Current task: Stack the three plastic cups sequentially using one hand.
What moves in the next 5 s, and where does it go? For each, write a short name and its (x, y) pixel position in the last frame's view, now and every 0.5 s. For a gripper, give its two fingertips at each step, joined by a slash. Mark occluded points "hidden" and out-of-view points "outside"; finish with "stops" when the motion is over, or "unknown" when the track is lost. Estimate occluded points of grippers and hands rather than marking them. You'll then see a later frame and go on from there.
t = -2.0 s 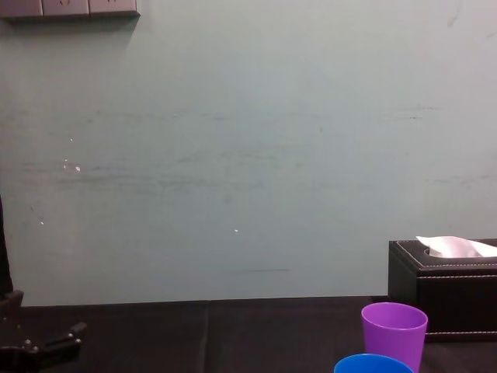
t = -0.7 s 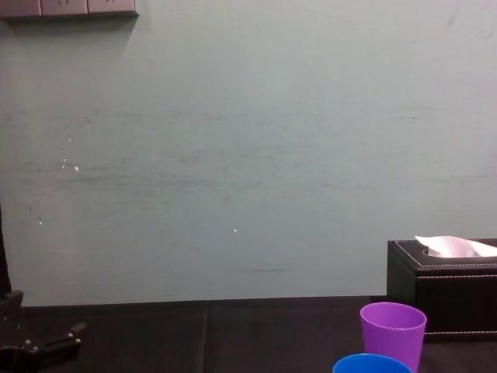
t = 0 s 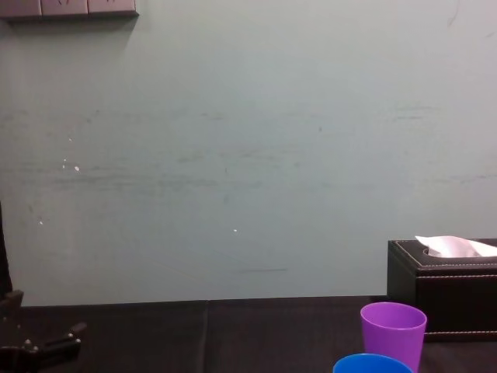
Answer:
yellow plastic cup: hidden (495, 359) (475, 275) (443, 260) (409, 263) (403, 261) (403, 266) (402, 272) (399, 276) (396, 279) (394, 287)
right gripper: outside (481, 370)/(495, 347) (452, 269)/(484, 255) (417, 251)/(455, 238) (381, 253)/(422, 239) (375, 253)/(415, 239) (375, 258)/(414, 244) (375, 264)/(413, 250) (372, 267)/(409, 253) (369, 270)/(406, 256) (367, 279)/(404, 265)

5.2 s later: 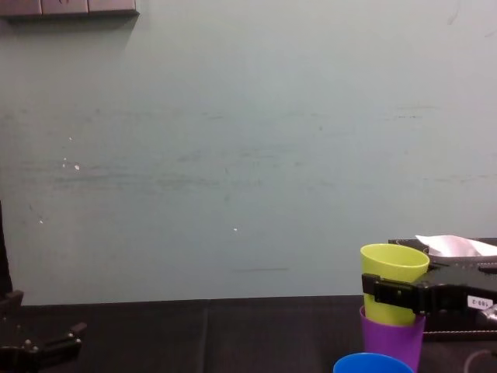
yellow plastic cup: (393, 291) (390, 299) (394, 338) stops
right gripper: (366, 284)/(403, 269) (363, 291)/(400, 276) (358, 293)/(408, 271) (375, 281)/(422, 260) (447, 371)/(485, 342) outside outside outside outside outside outside

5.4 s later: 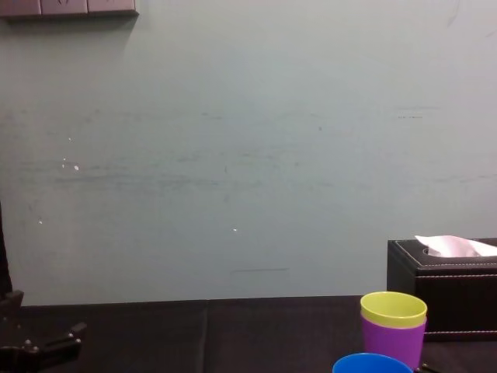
blue plastic cup: (373, 371) (373, 371) (375, 371) (376, 371) (376, 300) (386, 244) (393, 243) (397, 254) (397, 268) (397, 281) (397, 288)
right gripper: (342, 371)/(394, 371) (342, 371)/(388, 371) (342, 371)/(386, 371) (340, 371)/(389, 366) (341, 295)/(387, 281) (353, 235)/(398, 222) (361, 234)/(403, 221) (365, 246)/(406, 232) (366, 261)/(406, 246) (367, 276)/(407, 259) (367, 284)/(407, 267)

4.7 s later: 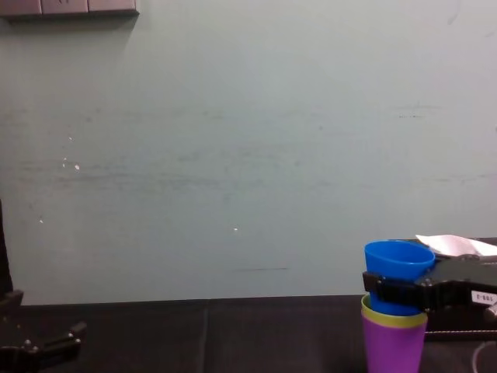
blue plastic cup: (397, 286) (397, 290) (394, 328) stops
right gripper: (367, 282)/(407, 265) (367, 285)/(407, 268) (363, 287)/(412, 263) (384, 268)/(434, 245) (439, 282)/(473, 258) (473, 296)/(495, 271) (475, 309)/(495, 283) (477, 317)/(495, 291) stops

